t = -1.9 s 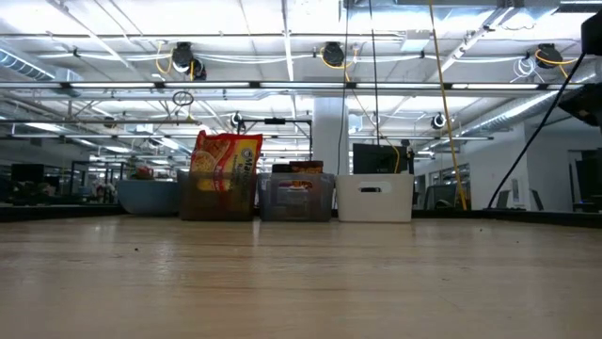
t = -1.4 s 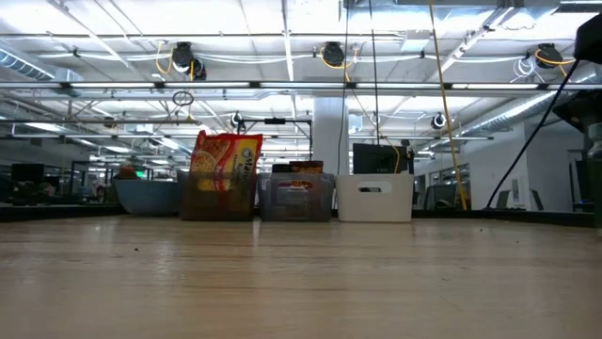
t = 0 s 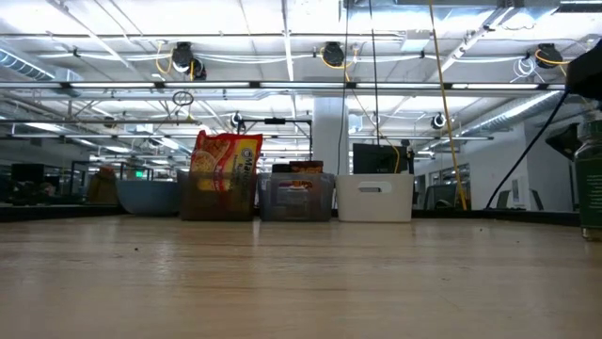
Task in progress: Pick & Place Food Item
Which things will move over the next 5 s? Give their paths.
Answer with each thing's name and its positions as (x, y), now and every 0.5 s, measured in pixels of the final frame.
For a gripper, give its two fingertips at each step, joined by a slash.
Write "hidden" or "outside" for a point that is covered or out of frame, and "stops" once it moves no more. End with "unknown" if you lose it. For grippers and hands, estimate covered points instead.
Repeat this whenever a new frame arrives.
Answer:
green-labelled oregano spice jar: (598, 179) (595, 180) (583, 161) (548, 105) (493, 33) hidden hidden hidden (419, 60) (417, 127) (402, 169)
robot's right gripper: outside/(582, 209) outside/(575, 221) (590, 197)/(555, 205) (562, 141)/(531, 160) (490, 63)/(470, 91) outside/(424, 7) outside outside (418, 51)/(404, 75) (418, 160)/(411, 169) (395, 203)/(394, 206)

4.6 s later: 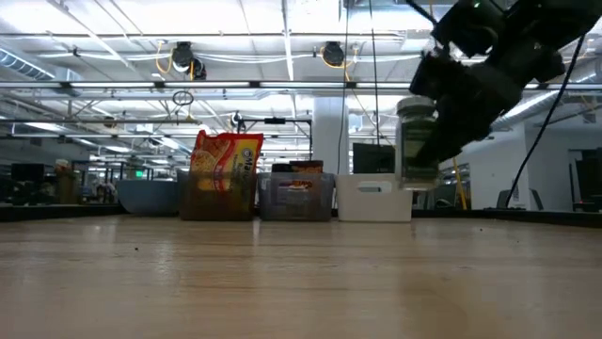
green-labelled oregano spice jar: (417, 143) (399, 176) (401, 186) (404, 184) (400, 183) stops
robot's left gripper: outside outside outside outside outside outside (399, 8)/outside (401, 47)/(413, 22) (385, 22)/outside (385, 5)/outside outside
robot's right gripper: (411, 172)/(406, 180) (393, 209)/(391, 212) (395, 221)/(393, 222) (394, 198)/(387, 210) (380, 112)/(376, 128) (406, 15)/(403, 41) (430, 13)/(425, 42) (437, 17)/(429, 49) (457, 94)/(448, 120) (445, 147)/(442, 161) (429, 176)/(427, 189)

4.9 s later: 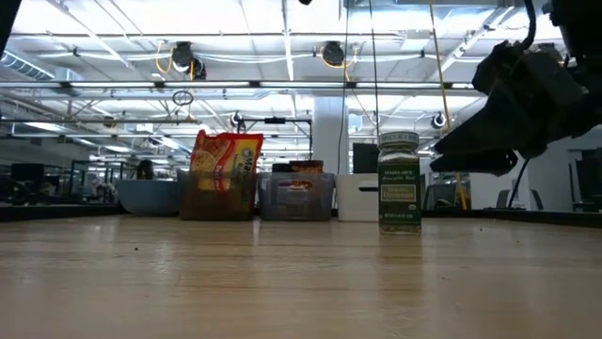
green-labelled oregano spice jar: (400, 183) (394, 183) (388, 183) (377, 182) (369, 182) (369, 170) (370, 118) (396, 15) (388, 1) (384, 2) (381, 2)
robot's right gripper: (432, 165)/(430, 180) (407, 194)/(409, 202) (390, 202)/(393, 208) (380, 210)/(380, 213) (362, 217)/(364, 222) (368, 228)/(369, 232) (366, 169)/(364, 177) (395, 53)/(386, 76) outside/(377, 26) outside/(373, 25) outside/(371, 25)

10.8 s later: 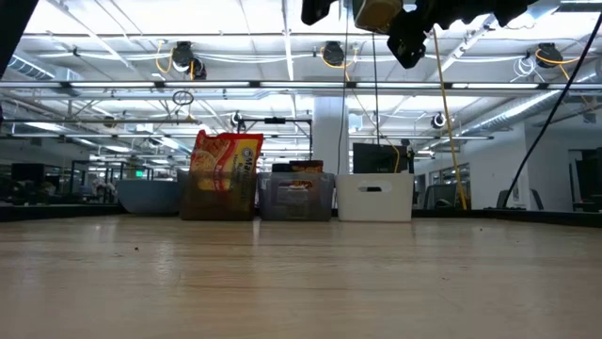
green-labelled oregano spice jar: (376, 2) (376, 2) (375, 4) (344, 16) (313, 55) (299, 100) (299, 122) (299, 130) (306, 144) (310, 160) (313, 169)
robot's left gripper: outside outside outside (358, 0)/outside (311, 37)/(322, 19) (305, 86)/(319, 75) (301, 107)/(317, 98) (294, 114)/(312, 107) (301, 127)/(319, 120) (306, 142)/(324, 136) (307, 149)/(326, 144)
robot's right gripper: outside/(370, 30) (382, 0)/(369, 31) outside/(367, 33) outside/(368, 34) (396, 2)/(389, 40) (397, 15)/(394, 51) (392, 24)/(391, 57) stops

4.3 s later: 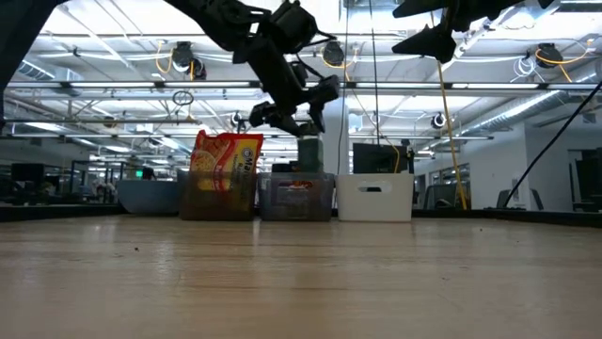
green-labelled oregano spice jar: (310, 153) (312, 166) (315, 180) (317, 187) stops
robot's left gripper: (306, 134)/(324, 127) (306, 144)/(325, 138) (311, 160)/(329, 154) (310, 170)/(330, 165) (307, 171)/(332, 165) (315, 173)/(339, 166) (312, 160)/(335, 152) (318, 103)/(333, 91) (292, 4)/(293, 3) outside outside
robot's right gripper: (390, 26)/(391, 58) (390, 27)/(391, 59) (390, 28)/(391, 60) (391, 30)/(392, 61) (390, 32)/(392, 63) (390, 32)/(392, 63) (390, 32)/(392, 62) (389, 29)/(390, 58) (411, 13)/(411, 16) (463, 1)/(463, 1) (507, 7)/(507, 7)

